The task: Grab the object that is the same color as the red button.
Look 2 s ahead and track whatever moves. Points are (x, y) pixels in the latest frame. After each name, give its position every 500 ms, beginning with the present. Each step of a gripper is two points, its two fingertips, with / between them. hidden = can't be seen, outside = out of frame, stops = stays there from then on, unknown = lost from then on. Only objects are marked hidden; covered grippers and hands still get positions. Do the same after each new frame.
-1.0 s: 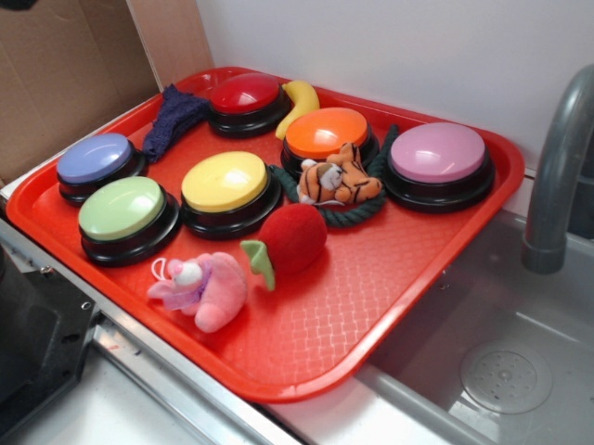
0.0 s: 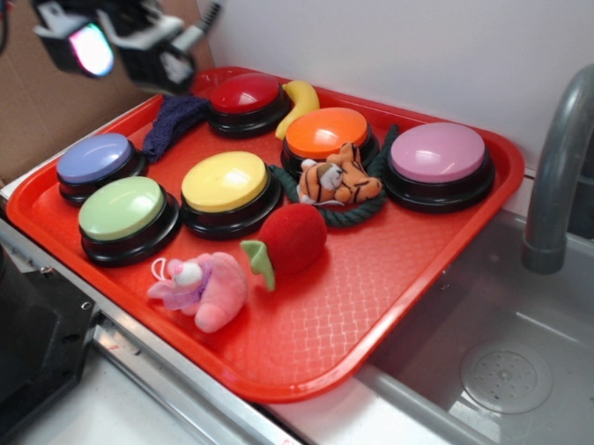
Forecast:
red plush fruit with green leaves: (288, 242) (288, 242) (288, 242) (280, 216) (275, 200)
robot's right gripper: (114, 86)/(176, 97) (221, 180)/(294, 202) (258, 250)/(331, 277) (273, 257)/(332, 280) (248, 173)/(292, 191)

